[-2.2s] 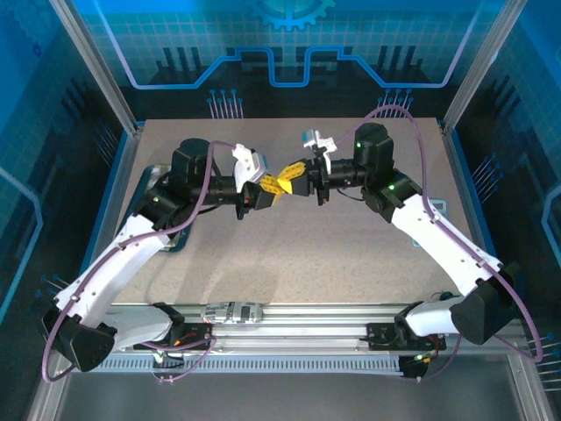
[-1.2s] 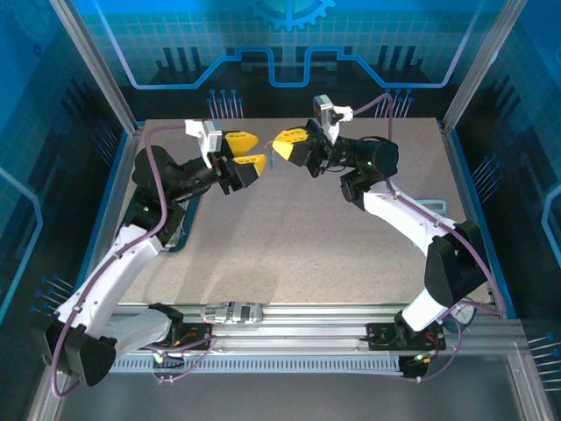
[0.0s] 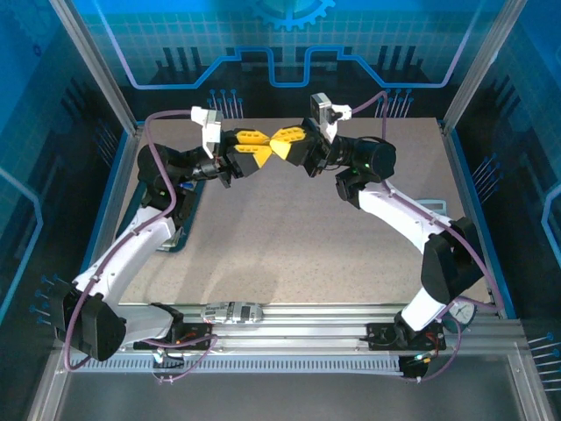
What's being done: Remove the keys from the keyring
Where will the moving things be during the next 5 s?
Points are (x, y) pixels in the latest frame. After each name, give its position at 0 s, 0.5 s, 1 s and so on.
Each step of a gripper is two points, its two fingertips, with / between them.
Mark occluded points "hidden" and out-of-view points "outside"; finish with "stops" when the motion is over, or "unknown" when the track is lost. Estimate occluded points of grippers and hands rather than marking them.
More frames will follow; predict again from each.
keyring with silver key and blue tag: (270, 149) (267, 152) (271, 153) (270, 154) (270, 155) (270, 156) (270, 156) (270, 157) (270, 159) (270, 162) (270, 163)
robot's left gripper: (270, 140)/(270, 148) (270, 143)/(270, 144) (270, 144)/(270, 144) (271, 146)/(271, 146) (271, 146)/(271, 146) (271, 148)/(271, 148) (270, 147)/(270, 147) (269, 146)/(269, 149) (269, 152)/(269, 153) stops
robot's right gripper: (272, 144)/(271, 143) (272, 142)/(272, 141) (286, 156)/(282, 140) (277, 166)/(270, 155) (275, 162)/(274, 161) (277, 160)/(278, 159) (279, 155)/(280, 155) (283, 150)/(283, 149) (278, 165)/(285, 157) (303, 167)/(317, 143) (288, 173)/(283, 152)

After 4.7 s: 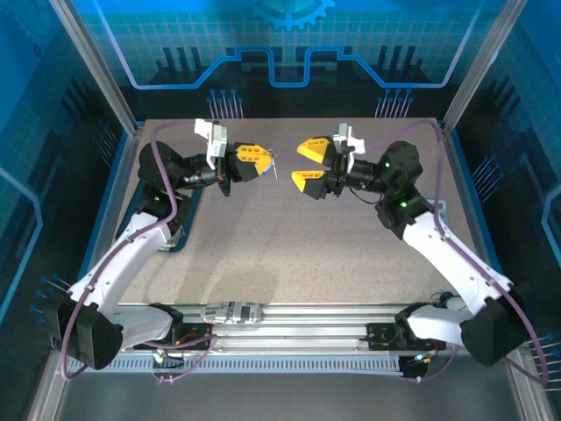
robot's left gripper: (270, 156)/(270, 156) (270, 155)/(270, 155) (269, 153)/(269, 154) (265, 160)/(266, 160) (263, 161)/(263, 161) (263, 163)/(264, 163) (264, 164)/(264, 164) (264, 165)/(264, 165) (267, 167)/(267, 168) (268, 165)/(269, 166) (268, 162)/(268, 162)
robot's right gripper: (295, 173)/(299, 150) (280, 175)/(273, 156) (270, 166)/(269, 163) (269, 169)/(269, 168) (269, 168)/(270, 167) (272, 167)/(273, 166) (272, 167)/(273, 166) (272, 166)/(273, 165) (276, 170)/(276, 169) (275, 165)/(276, 164) (275, 160)/(276, 159)

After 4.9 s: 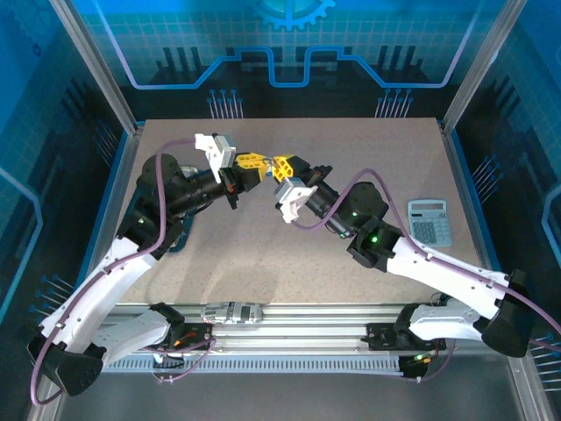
robot's right gripper: (275, 159)/(276, 159) (278, 166)/(278, 165) (279, 163)/(279, 162) (277, 165)/(277, 164) (276, 161)/(276, 160) (274, 159)/(274, 158) (276, 163)/(276, 162) (274, 180)/(279, 169) (284, 172)/(284, 171) (278, 168)/(280, 164) (276, 165)/(277, 164)

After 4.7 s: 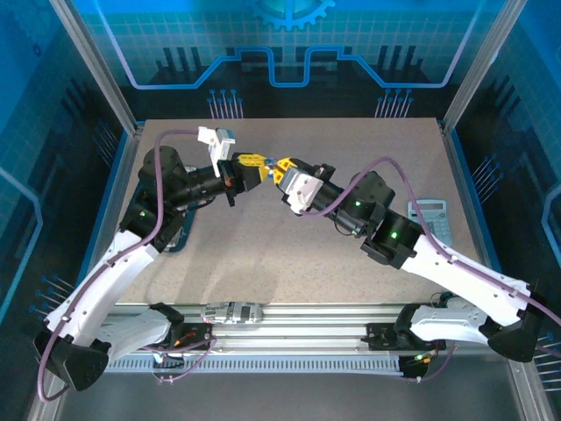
keyring with silver key and blue tag: (271, 167) (271, 165) (272, 165) (273, 168) (271, 167) (268, 164) (266, 159) (267, 155) (271, 150) (277, 150) (279, 157)
robot's left gripper: (270, 163)/(270, 163) (270, 162)/(270, 162) (269, 161)/(269, 162) (269, 162)/(269, 162) (269, 163)/(269, 163) (267, 159)/(267, 159) (264, 154)/(264, 154) (267, 151)/(267, 151) (271, 148)/(271, 148) (276, 147)/(276, 147) (287, 158)/(287, 158)
robot's right gripper: (276, 168)/(279, 163) (277, 164)/(278, 163) (283, 160)/(284, 159) (285, 168)/(285, 168) (283, 171)/(283, 170) (278, 168)/(278, 168) (273, 163)/(273, 163) (274, 159)/(274, 158) (277, 155)/(277, 154) (281, 152)/(282, 151) (284, 153)/(285, 153)

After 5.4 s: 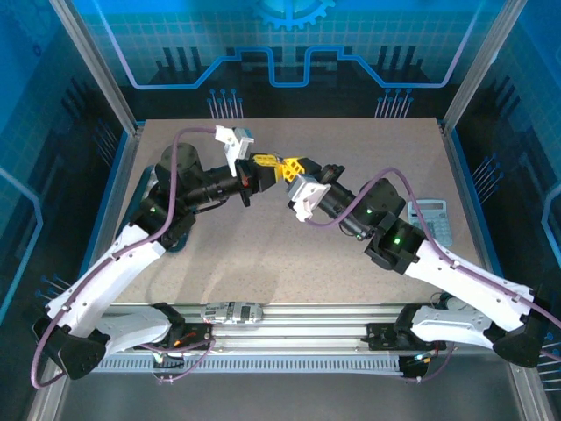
keyring with silver key and blue tag: (280, 164) (280, 173) (281, 178) (281, 179) (278, 180) (277, 174) (276, 163) (294, 149) (293, 154) (292, 153) (288, 154)
robot's left gripper: (286, 165)/(286, 166) (282, 173)/(282, 173) (280, 179)/(280, 179) (278, 178)/(278, 178) (277, 178)/(277, 178) (274, 177)/(274, 178) (272, 175)/(274, 180) (254, 167)/(262, 182) (259, 130)/(263, 137) (284, 139)/(283, 143) (289, 144)/(287, 147)
robot's right gripper: (285, 162)/(286, 161) (282, 168)/(283, 168) (290, 165)/(290, 164) (289, 170)/(290, 169) (281, 175)/(282, 175) (283, 172)/(283, 171) (289, 155)/(290, 155) (304, 147)/(304, 146) stops

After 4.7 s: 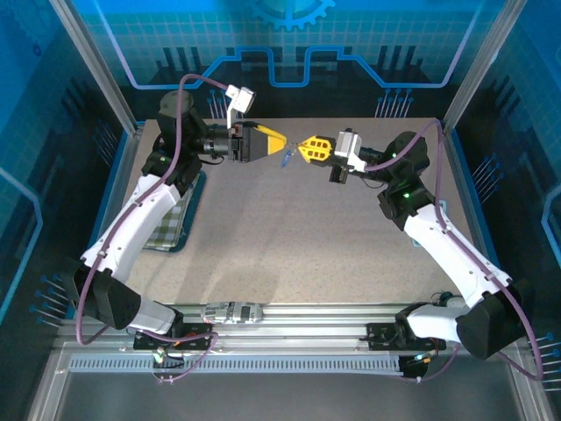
keyring with silver key and blue tag: (290, 153) (287, 155) (288, 153) (289, 151) (290, 149) (284, 152) (280, 156) (280, 155) (282, 153) (275, 150) (279, 150)
robot's left gripper: (285, 140)/(284, 144) (290, 145)/(289, 148) (292, 148)/(291, 148) (289, 142)/(289, 142) (287, 137)/(286, 137) (266, 131)/(265, 131) (277, 138)/(274, 141) (284, 145)/(282, 146) (283, 141)/(283, 141) (280, 134)/(280, 134) (265, 128)/(263, 127)
robot's right gripper: (301, 147)/(301, 146) (301, 147)/(301, 146) (301, 146)/(301, 145) (302, 145)/(302, 144) (301, 148)/(302, 147) (297, 149)/(297, 148) (291, 153)/(291, 152) (291, 153)/(292, 152) (293, 150)/(293, 149) (285, 149)/(285, 148) (289, 150)/(289, 149)

